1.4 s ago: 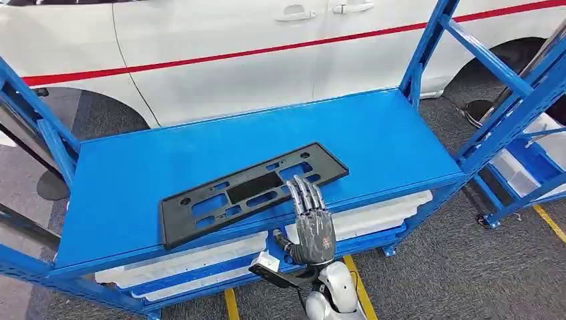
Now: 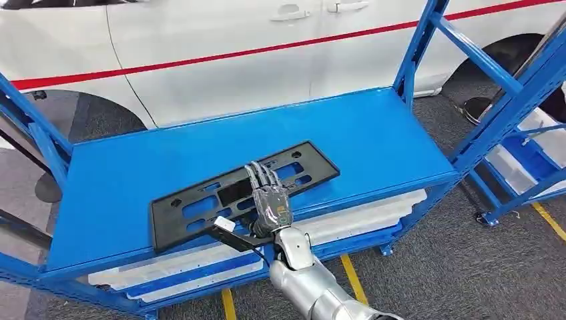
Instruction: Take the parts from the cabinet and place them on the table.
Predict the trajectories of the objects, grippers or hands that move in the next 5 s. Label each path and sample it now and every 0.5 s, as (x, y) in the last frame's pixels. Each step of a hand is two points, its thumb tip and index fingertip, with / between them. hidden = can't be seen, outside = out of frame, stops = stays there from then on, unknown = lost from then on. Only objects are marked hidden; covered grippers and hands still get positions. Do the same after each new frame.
black license plate holder: (242, 192) (247, 192) (244, 189) (244, 188) (241, 189) (247, 187) (242, 187) (228, 187) (217, 186) (210, 169) (235, 114)
right robot hand: (245, 221)/(247, 166) (244, 221)/(245, 166) (258, 203)/(263, 153) (278, 193)/(285, 148) (282, 194)/(287, 164) (278, 191)/(281, 148) (263, 197)/(262, 152) (252, 201)/(249, 162) (248, 200)/(244, 171) (247, 197)/(245, 175) (262, 195)/(268, 171)

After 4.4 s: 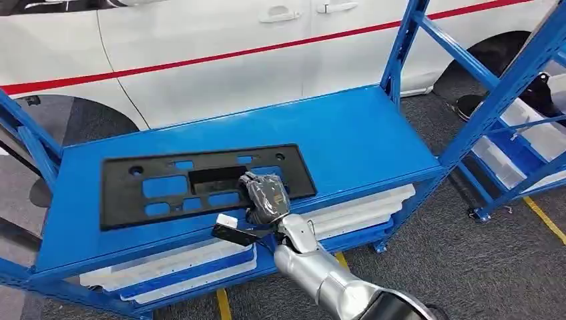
black license plate holder: (208, 185) (221, 106) (293, 148) (351, 183) (357, 191) (364, 197) (378, 200) (380, 203) (376, 203) stops
right robot hand: (245, 200)/(241, 178) (257, 188)/(263, 163) (279, 222)/(289, 205) (298, 249)/(311, 240) (304, 254)/(318, 248) (313, 261)/(328, 253) (320, 262)/(341, 256) stops

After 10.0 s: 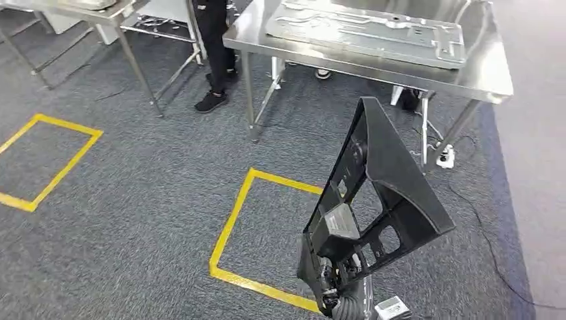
black license plate holder: (366, 207) (366, 207) (362, 208) (354, 210) (346, 211) (311, 205) (269, 191) (258, 179) (248, 169) (239, 160) (230, 151)
right robot hand: (325, 267)/(343, 260) (324, 268)/(343, 260) (323, 269)/(342, 260) (322, 270)/(340, 260) (322, 271)/(337, 259) (321, 262)/(326, 246) (313, 238)/(308, 218) (298, 213)/(293, 192) (286, 196)/(281, 175) (276, 183)/(271, 163) (265, 169)/(261, 151)

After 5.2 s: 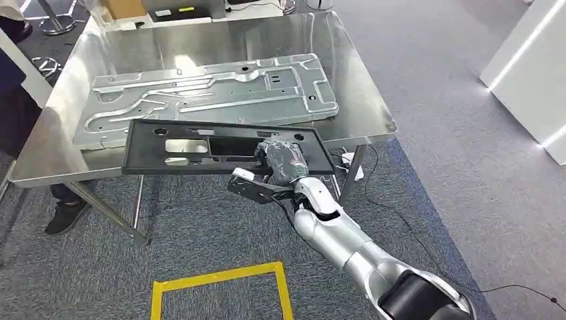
black license plate holder: (227, 148) (244, 147) (261, 147) (277, 148) (286, 150) (288, 150) (280, 151) (270, 150) (265, 151) (264, 151) (251, 151)
right robot hand: (262, 164)/(257, 147) (273, 164)/(268, 145) (284, 164)/(279, 142) (295, 165)/(291, 142) (306, 168)/(302, 145) (308, 168)/(307, 136) (305, 170)/(307, 124) (304, 171)/(304, 126) (293, 169)/(292, 120) (276, 164)/(272, 110) (268, 160)/(260, 107)

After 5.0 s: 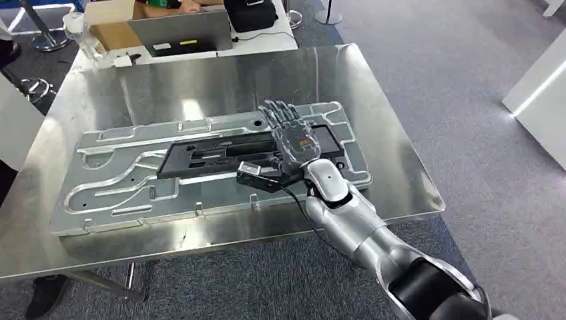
black license plate holder: (251, 151) (260, 149) (259, 134) (258, 120) (245, 104) (253, 88) (247, 70) (245, 54) (259, 44) (309, 46) (347, 50)
right robot hand: (268, 160)/(260, 107) (245, 165)/(225, 109) (233, 175)/(208, 120) (222, 185)/(192, 132) (209, 212)/(182, 161) (233, 258)/(231, 200) outside outside outside outside outside

